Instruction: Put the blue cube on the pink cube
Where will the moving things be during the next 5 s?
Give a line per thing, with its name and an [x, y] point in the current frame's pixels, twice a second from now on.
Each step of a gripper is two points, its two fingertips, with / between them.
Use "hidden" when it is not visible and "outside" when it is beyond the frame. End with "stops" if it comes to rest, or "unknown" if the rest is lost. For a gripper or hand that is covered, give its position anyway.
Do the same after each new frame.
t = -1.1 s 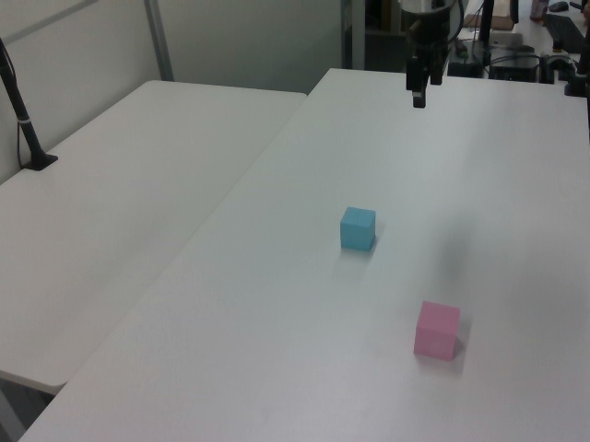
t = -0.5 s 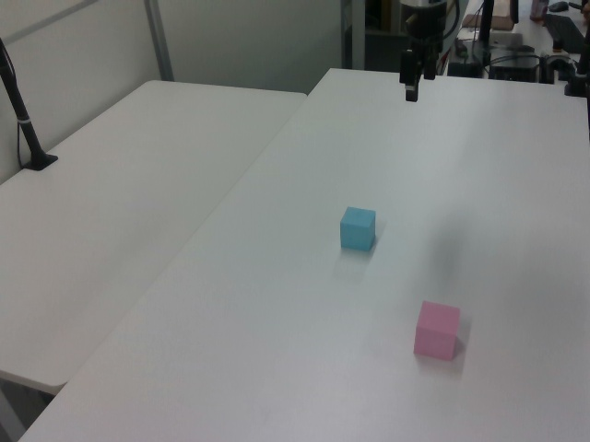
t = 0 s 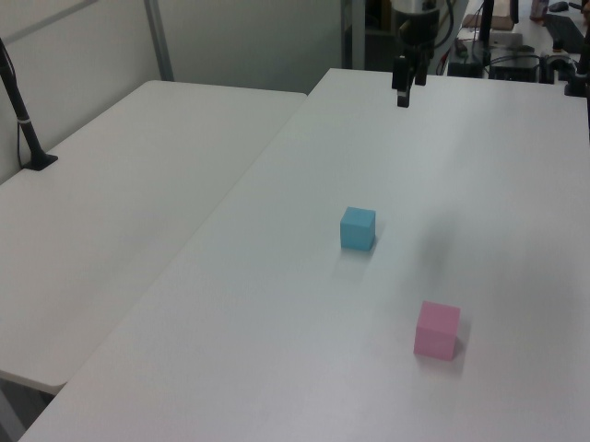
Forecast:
blue cube: [358, 228] [358, 228] [358, 228] [357, 229] [366, 223] [383, 213] [427, 269] [438, 294] [443, 300] stops
gripper: [418, 87]/[402, 107] [390, 129]/[377, 151] [370, 196]/[359, 221] [368, 212]/[356, 237] [358, 208]/[350, 224] [394, 207]/[391, 224] [436, 260]/[436, 281] [444, 285]/[446, 308] [453, 282]/[456, 317] [454, 257]/[452, 295] [425, 129]/[414, 154]

